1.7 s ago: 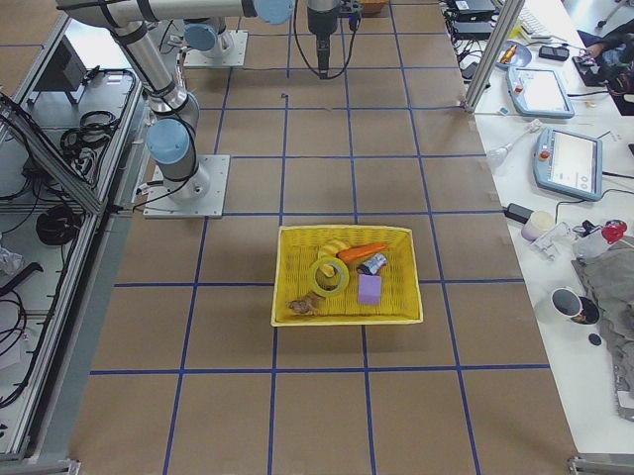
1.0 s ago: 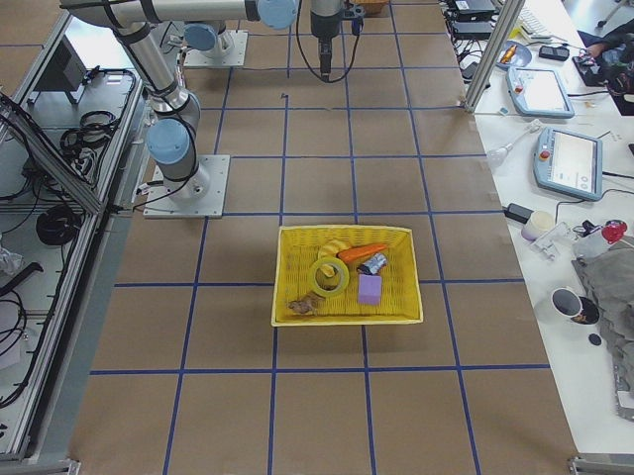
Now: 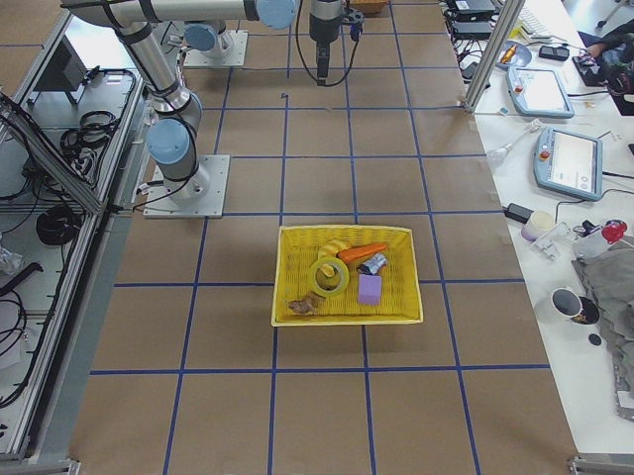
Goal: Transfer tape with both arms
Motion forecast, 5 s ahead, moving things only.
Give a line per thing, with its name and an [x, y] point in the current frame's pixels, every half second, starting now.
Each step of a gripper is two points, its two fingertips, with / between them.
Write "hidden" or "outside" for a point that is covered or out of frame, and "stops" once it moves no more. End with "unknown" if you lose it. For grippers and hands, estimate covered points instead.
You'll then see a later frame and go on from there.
robot's right gripper: [322, 65]/[321, 85] [320, 66]/[320, 85] [320, 67]/[319, 86] [318, 67]/[318, 87] [317, 68]/[316, 87] [318, 68]/[317, 87] [331, 95]/[331, 118] [332, 172]/[338, 202] [333, 222]/[341, 252] [332, 243]/[338, 273] [329, 252]/[332, 277]

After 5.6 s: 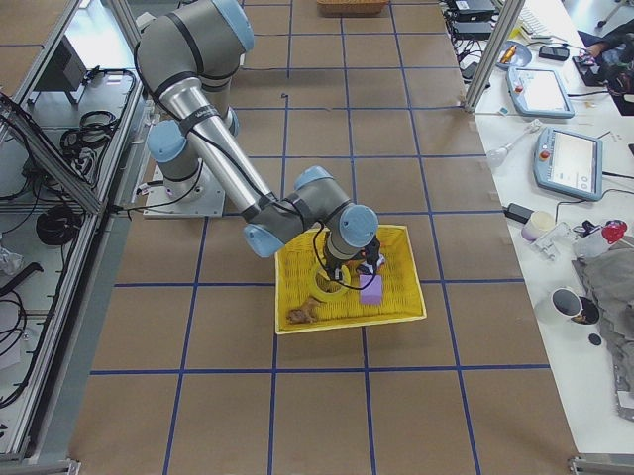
yellow tape roll: [330, 281] [339, 217] [354, 146] [354, 121] [352, 108] [350, 99] stops
robot's left gripper: outside outside outside outside outside outside outside outside outside outside/[353, 3] [361, 32]/[365, 42]
robot's right gripper: [328, 257]/[328, 264] [337, 198]/[338, 205] [353, 128]/[353, 133] [358, 95]/[358, 100] [354, 89]/[353, 93] [351, 90]/[350, 93] [354, 75]/[352, 88] [358, 69]/[358, 87] [339, 77]/[343, 96] [328, 76]/[332, 94] [330, 74]/[334, 93]

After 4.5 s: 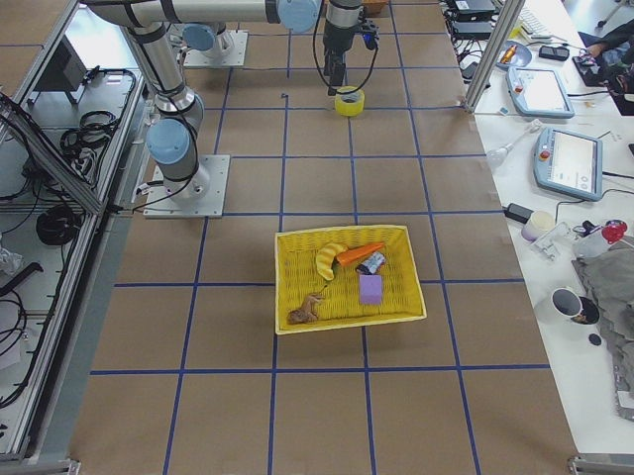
robot's left gripper: outside/[354, 5] [362, 36]/[366, 46] [363, 64]/[366, 75] [355, 83]/[357, 95] [353, 90]/[353, 99] [355, 88]/[355, 91] [366, 56]/[366, 59] outside outside outside outside

